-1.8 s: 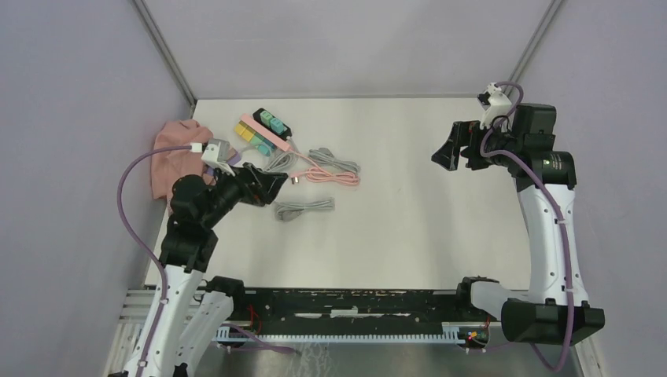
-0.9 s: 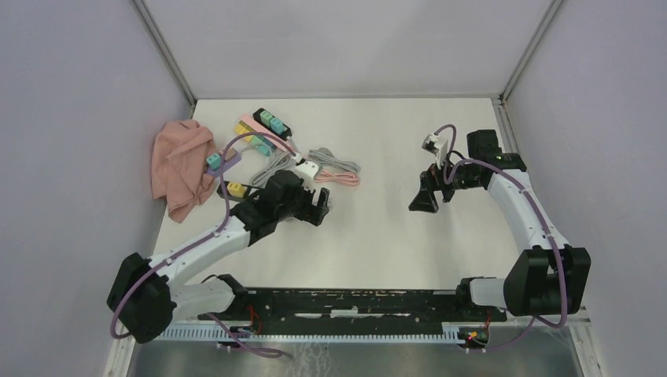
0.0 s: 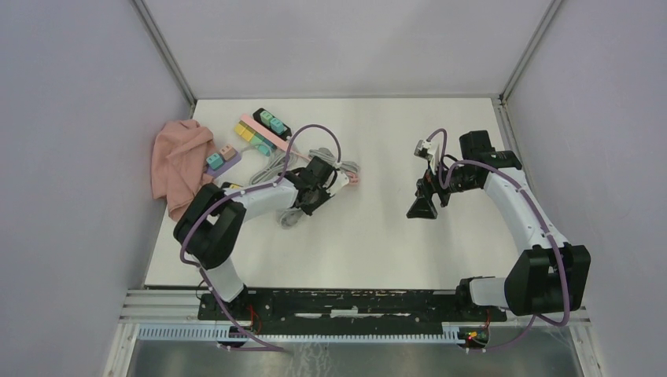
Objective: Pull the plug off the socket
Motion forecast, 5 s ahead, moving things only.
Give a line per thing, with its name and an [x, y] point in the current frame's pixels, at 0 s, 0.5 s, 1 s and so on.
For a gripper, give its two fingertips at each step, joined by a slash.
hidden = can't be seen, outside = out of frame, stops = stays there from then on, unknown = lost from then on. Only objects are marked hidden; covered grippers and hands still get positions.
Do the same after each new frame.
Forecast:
black power strip: [246, 194] [276, 216] [312, 226] [335, 231] [335, 231] [335, 231] [335, 231] [335, 231] [353, 224] [381, 228] [389, 241]
yellow plug: [237, 190] hidden hidden [332, 230] [332, 230] [332, 230] [332, 230] [332, 230] [352, 222] [381, 226] [389, 238]
robot's left gripper: [308, 204]/[311, 209] [346, 208]/[347, 210] [399, 207]/[411, 210] [386, 193]/[403, 206] [323, 206]/[345, 227] [308, 214]/[329, 235] [293, 205]/[316, 214] [283, 212]/[304, 213] [291, 215]/[311, 219] [329, 238]/[342, 258] [355, 242]/[366, 268]
robot's right gripper: [407, 214]/[415, 194] [409, 206]/[421, 189] [436, 177]/[464, 172] [425, 182]/[448, 173] [414, 206]/[420, 186] [413, 218]/[415, 193] [362, 235]/[356, 207] [330, 236]/[329, 215] [338, 229]/[337, 222] [387, 233]/[383, 227] [394, 242]/[388, 236]

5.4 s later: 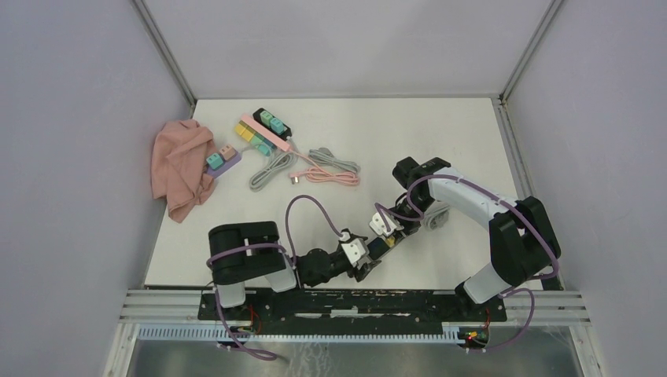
yellow plug: [389, 238] [389, 238] [388, 239] [387, 240] [387, 238] [387, 238] [387, 237] [387, 237] [387, 236] [394, 224] [407, 201]
robot's right gripper: [394, 242]/[388, 236] [394, 242]/[388, 236] [394, 242]/[388, 236] [391, 244]/[385, 238] [392, 240]/[387, 234] [387, 244]/[382, 237] [390, 241]/[385, 234] [387, 244]/[381, 238] [389, 240]/[383, 233] [392, 231]/[388, 224] [403, 202]/[401, 195]

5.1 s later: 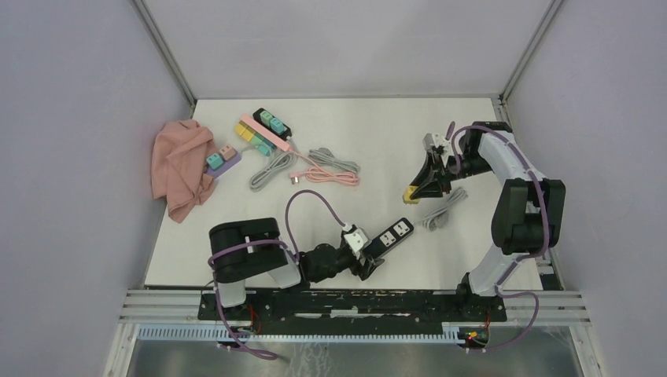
yellow plug: [411, 195] [426, 185] [432, 173] [425, 158] stops
robot's left gripper: [370, 239]/[384, 259] [369, 237]/[384, 258] [363, 235]/[378, 257] [350, 237]/[367, 259] [345, 234]/[362, 256] [343, 230]/[361, 251] [328, 211]/[345, 223] [327, 215]/[342, 220] stops
robot's right gripper: [410, 195]/[408, 188] [424, 178]/[424, 173] [431, 167]/[435, 165] [422, 150]/[428, 150] [417, 147]/[428, 150] [431, 134]/[446, 131] [405, 167]/[413, 152] [400, 221]/[399, 194] [398, 238]/[391, 210] [392, 253]/[380, 227] [387, 254]/[379, 240]

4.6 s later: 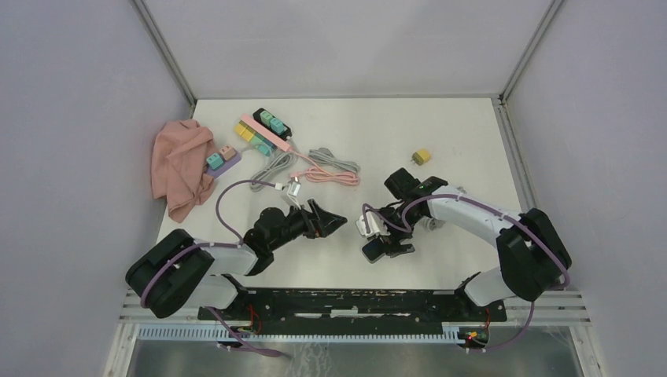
black power strip: [388, 240] [391, 240] [425, 194] [451, 158] [456, 152] stops
robot's left gripper: [331, 219]/[346, 219] [328, 215]/[342, 216] [321, 215]/[336, 217] [317, 218]/[332, 221] [313, 221]/[329, 223] [307, 213]/[327, 215] [308, 191]/[332, 194] [306, 176]/[328, 173] [296, 155]/[319, 144] [279, 152]/[306, 148] [256, 163]/[280, 159]
robot's right gripper: [391, 256]/[378, 231] [386, 249]/[379, 236] [403, 188]/[413, 176] [450, 148]/[465, 149] [450, 144]/[469, 146] [443, 131]/[470, 131] [424, 156]/[441, 150] [421, 159]/[435, 154] stops

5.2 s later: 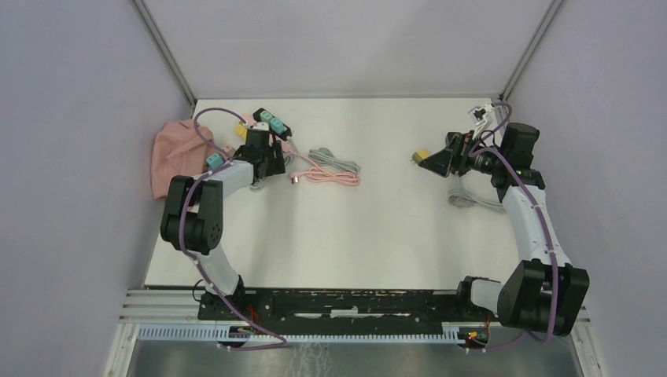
purple power strip with teal and pink plugs: [220, 165] [220, 165] [224, 173] [245, 183] [282, 193] [319, 204] [338, 209] stops
robot's left gripper: [258, 171]/[279, 167] [272, 170]/[274, 169] [273, 188]/[273, 188] [307, 210]/[307, 210] [348, 232]/[348, 232] [400, 238]/[400, 238] [410, 236]/[422, 240] [380, 226]/[394, 239] [343, 216]/[364, 233] [323, 215]/[348, 230] [314, 217]/[339, 231]
robot's right gripper: [420, 162]/[434, 157] [420, 162]/[434, 157] [420, 162]/[434, 157] [420, 162]/[434, 157] [420, 162]/[434, 157] [420, 164]/[434, 159] [421, 164]/[434, 158] [421, 163]/[434, 158] [419, 167]/[431, 157] [415, 188]/[415, 161] [386, 211]/[380, 182]

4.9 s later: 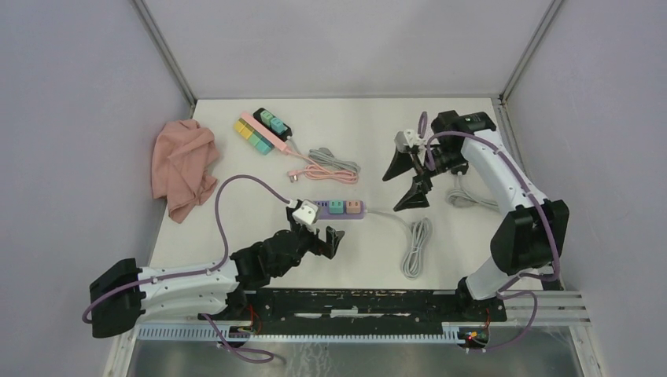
purple power strip with teal and pink plugs: [338, 209] [338, 209] [338, 210] [339, 213] [363, 239] [374, 252] stops
robot's left gripper: [317, 216]/[343, 231] [308, 220]/[333, 233] [303, 223]/[328, 236] [306, 226]/[330, 238] [324, 234]/[343, 254] [336, 238]/[353, 259] [341, 235]/[357, 260] [347, 238]/[360, 265] [361, 247]/[372, 271] [363, 248]/[370, 261] [363, 248]/[371, 262]
robot's right gripper: [393, 208]/[383, 180] [368, 216]/[363, 185] [352, 217]/[349, 193] [353, 213]/[352, 206] [386, 239]/[381, 232] [393, 244]/[387, 237] stops

